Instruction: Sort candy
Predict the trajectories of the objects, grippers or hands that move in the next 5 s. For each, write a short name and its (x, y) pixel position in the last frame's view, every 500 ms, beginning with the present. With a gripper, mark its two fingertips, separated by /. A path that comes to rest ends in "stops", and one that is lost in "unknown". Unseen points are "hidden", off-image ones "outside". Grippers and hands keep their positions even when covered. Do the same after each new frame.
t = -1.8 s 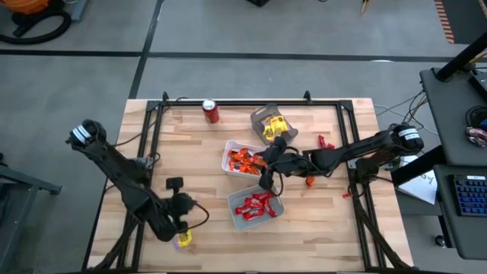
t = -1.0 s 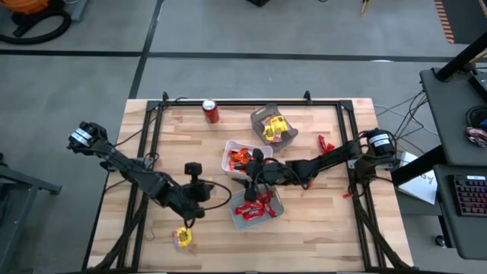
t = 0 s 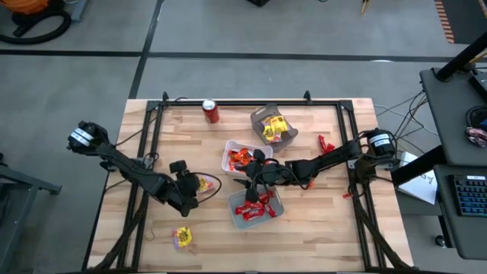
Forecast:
yellow and pink candy packet: (204, 183) (202, 182) (202, 181) (205, 179) (204, 179) (204, 180) (208, 181) (214, 183) (220, 185) (225, 186) (229, 186)
robot's left gripper: (197, 177)/(199, 185) (196, 177)/(198, 183) (198, 178)/(198, 178) (208, 179)/(208, 179) (206, 176)/(208, 181) (203, 172)/(207, 180) (203, 173)/(207, 179) (207, 177)/(207, 177) (217, 182)/(217, 182) (226, 181)/(226, 181) (230, 183)/(230, 183)
robot's right gripper: (234, 179)/(236, 170) (234, 179)/(236, 170) (235, 179)/(237, 170) (235, 179)/(237, 170) (235, 179)/(237, 171) (235, 179)/(237, 171) (236, 179)/(238, 171) (236, 179)/(238, 171) (232, 181)/(233, 173) (231, 182)/(233, 174) (231, 184)/(232, 180)

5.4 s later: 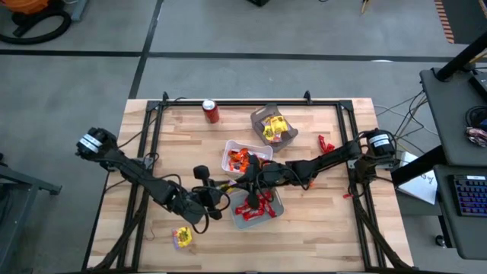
yellow and pink candy packet: (228, 186) hidden hidden hidden (263, 124) stops
orange wrapped candy: (310, 179) (310, 179) (310, 179) (310, 179) (310, 179) (310, 179) (310, 179) hidden hidden hidden (299, 176)
robot's left gripper: (229, 182)/(230, 185) (224, 177)/(225, 182) (218, 174)/(220, 179) (217, 173)/(219, 178) (215, 185)/(217, 191) (192, 214)/(193, 223) (186, 220)/(187, 229) (191, 215)/(192, 224) (198, 206)/(198, 215) (205, 196)/(204, 205) (206, 193)/(206, 203)
robot's right gripper: (232, 184)/(232, 183) (238, 167)/(238, 167) (272, 116)/(272, 116) (267, 116)/(267, 116) (265, 118)/(270, 113) (262, 122)/(268, 115) (278, 150)/(283, 143) (311, 173)/(318, 167) (307, 185)/(315, 180) (306, 180)/(314, 178) (306, 180)/(309, 179)

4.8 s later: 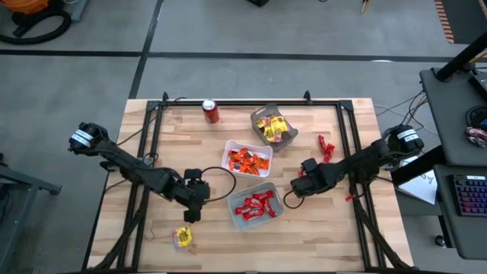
yellow and purple candy packet: (182, 237) (182, 237) (182, 237) (182, 237) (182, 237) (182, 237) (182, 237) (182, 236) (185, 231) (201, 212) (221, 198)
orange wrapped candy: (302, 177) (294, 175) (275, 167) (256, 162) (246, 162) (245, 165) (245, 165) (246, 164) (247, 162) stops
robot's left gripper: (206, 193)/(206, 203) (206, 193)/(207, 202) (201, 193)/(202, 202) (195, 199)/(196, 209) (187, 208)/(188, 218) (186, 217)/(187, 227) (180, 231)/(182, 241) (179, 229)/(181, 237) (181, 228)/(181, 229) (198, 208)/(198, 208) (219, 194)/(219, 194)
robot's right gripper: (306, 181)/(312, 178) (301, 178)/(302, 178) (278, 165)/(278, 165) (260, 156)/(261, 156) (250, 153)/(252, 149) (250, 157)/(252, 150) (249, 168)/(251, 161) (249, 168)/(251, 161) (253, 171)/(254, 164) (261, 181)/(262, 174) (255, 189)/(255, 181)

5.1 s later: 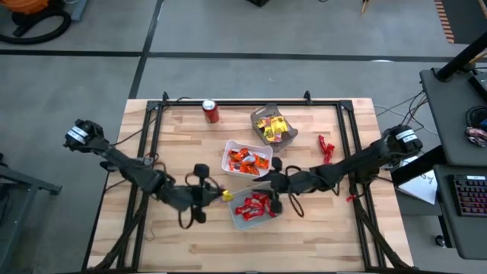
yellow and purple candy packet: (225, 196) (232, 181) (236, 169) (244, 169) (248, 166) (253, 157) (261, 142) (269, 126) (272, 122) stops
robot's left gripper: (223, 192)/(223, 192) (231, 178)/(231, 178) (234, 167)/(234, 168) (243, 167)/(243, 167) (244, 166)/(244, 168) (229, 152)/(233, 159) (219, 157)/(222, 163) (219, 160)/(222, 166) (220, 165)/(223, 171) stops
robot's right gripper: (253, 189)/(253, 181) (247, 187)/(248, 178) (242, 173)/(244, 165) (242, 172)/(244, 164) (243, 168)/(243, 168) (260, 129)/(260, 129) (266, 112)/(266, 112) (267, 116)/(272, 112) (289, 146)/(294, 141) (321, 174)/(322, 166) (319, 171)/(320, 165)

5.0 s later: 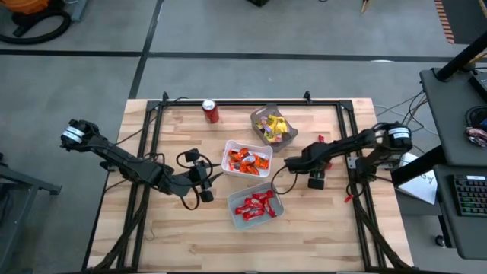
red wrapped candy: (324, 167) (298, 173) (277, 180) (266, 188) (254, 196) stops
red wrapped candy: (323, 144) (323, 144) (323, 144) (323, 144) (323, 144) (323, 144) (323, 144) (323, 144) (321, 145) (309, 151) (276, 178)
robot's right gripper: (319, 171)/(320, 165) (305, 170)/(305, 169) (269, 180)/(269, 180) (248, 198)/(248, 192) (256, 187)/(256, 177) (286, 152)/(291, 147) (309, 137)/(316, 134) (318, 141)/(325, 138) (319, 142)/(322, 141) (309, 142)/(309, 141) (272, 179)/(272, 179)

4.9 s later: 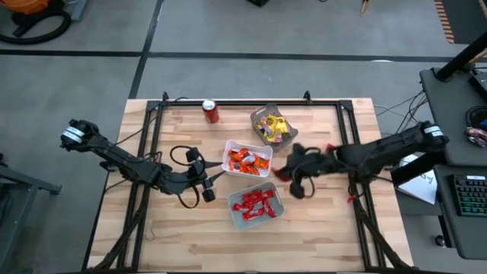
red wrapped candy: (280, 174) (260, 192) (258, 197) (256, 200) stops
robot's right gripper: (278, 172)/(278, 171) (261, 192)/(261, 187) (272, 181)/(274, 174) (314, 147)/(321, 144) (324, 150)/(331, 148) (323, 154)/(329, 152) (307, 154)/(308, 154) (328, 153)/(335, 151) (328, 156)/(335, 154) (331, 154)/(331, 154) (308, 159)/(308, 159)

